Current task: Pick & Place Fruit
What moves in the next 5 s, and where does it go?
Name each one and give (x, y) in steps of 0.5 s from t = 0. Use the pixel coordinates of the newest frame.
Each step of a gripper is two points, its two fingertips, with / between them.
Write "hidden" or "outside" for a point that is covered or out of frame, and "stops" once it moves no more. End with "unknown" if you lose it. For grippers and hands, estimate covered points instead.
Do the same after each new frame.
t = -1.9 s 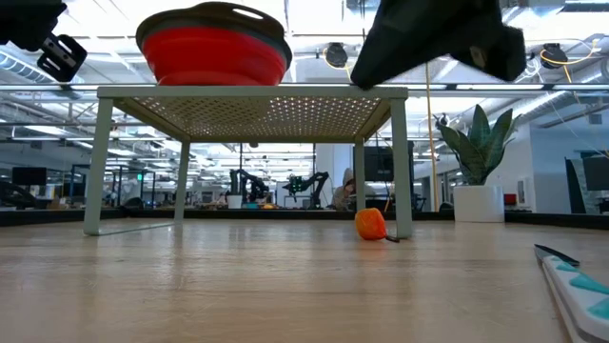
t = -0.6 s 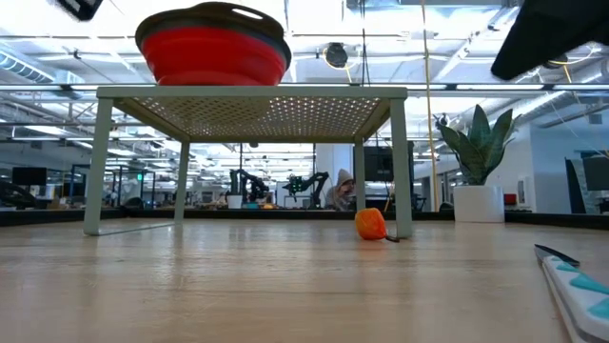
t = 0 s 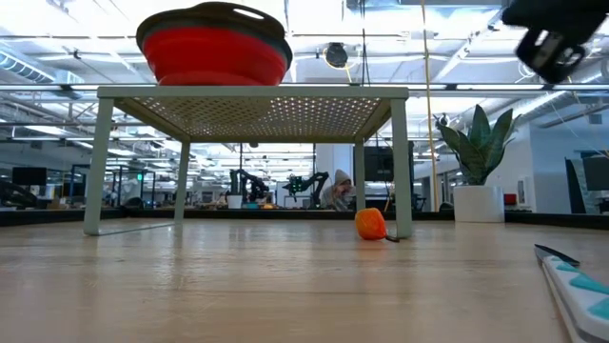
robot's left gripper: outside outside outside outside outside (438, 94)/(438, 94) (418, 132)/(419, 132) (396, 185)/(396, 185) (390, 193)/(392, 193) (390, 205)/(403, 202) (372, 208)/(420, 199)
robot's right gripper: (504, 15)/(504, 15) outside outside outside outside outside outside outside outside outside outside

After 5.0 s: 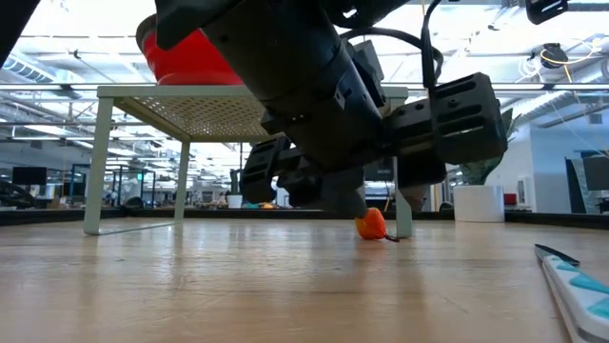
robot's left gripper: (372, 208)/(420, 199) (358, 230)/(406, 229) (355, 232)/(402, 229) (361, 236)/(405, 233) (372, 243)/(378, 243) (369, 253)/(369, 253) (354, 236)/(354, 236) (342, 119)/(342, 119) (391, 87)/(396, 84) (398, 118)/(445, 99) (399, 170)/(443, 166)

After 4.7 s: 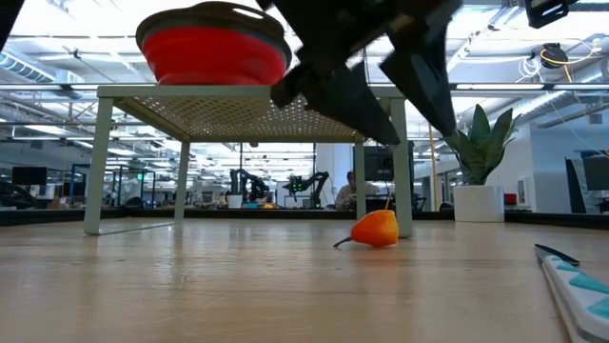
orange toy pear: (375, 229) (378, 229) (381, 229) (383, 229) (387, 229) (402, 213) (412, 152) hidden hidden hidden hidden
robot's left gripper: (398, 138)/(447, 124) (389, 181)/(424, 183) (373, 227)/(403, 234) (375, 225)/(404, 232) (375, 227)/(403, 232) (397, 226)/(415, 227) (406, 125)/(427, 115) outside outside outside outside

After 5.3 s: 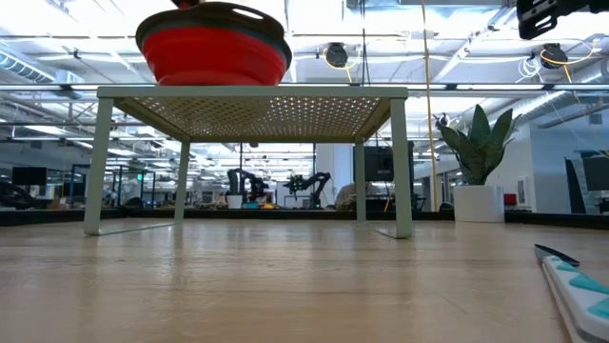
robot's left gripper: (189, 10)/(195, 6) (184, 26)/(189, 23) (195, 44)/(200, 39) (194, 69)/(197, 62) (196, 74)/(199, 68) (193, 78)/(201, 62) (190, 57)/(195, 36) (175, 2)/outside (157, 15)/outside (128, 47)/(114, 21) (120, 53)/(100, 29)

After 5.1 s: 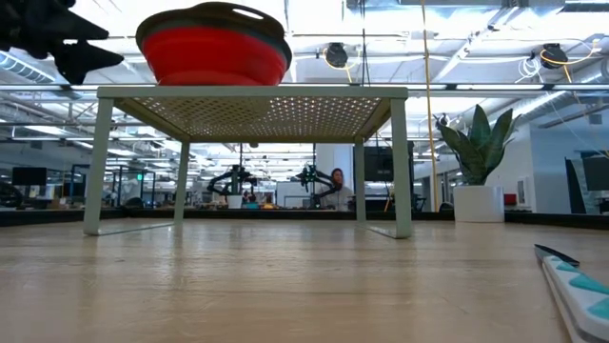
knife with white and teal handle: (579, 291) (579, 291) (579, 291) (579, 291) (579, 291) (579, 291) (579, 291) (579, 291) (579, 291) (579, 291) (594, 270)
robot's left gripper: (122, 57)/(105, 34) (133, 68)/(118, 50) stops
robot's right gripper: outside outside (591, 65)/(591, 65) (581, 103)/(602, 112) (543, 90)/outside (506, 58)/(606, 115) (444, 65)/(527, 111) (455, 127)/(536, 146) (519, 154)/outside (526, 222)/outside (555, 273)/outside

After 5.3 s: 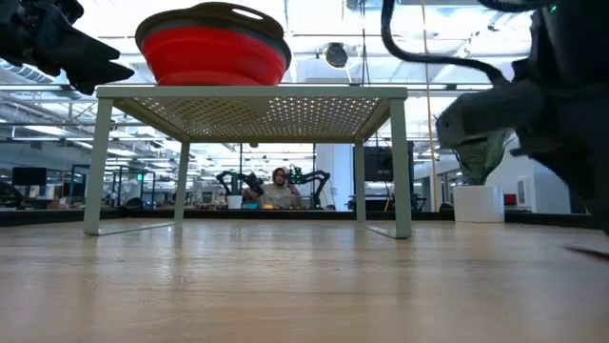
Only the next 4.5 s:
knife with white and teal handle: (603, 257) hidden hidden hidden hidden hidden (591, 244) (582, 223) hidden hidden
robot's right gripper: outside outside outside outside outside outside outside (586, 202)/(598, 203) (524, 103)/(532, 105) (454, 36)/(459, 39)

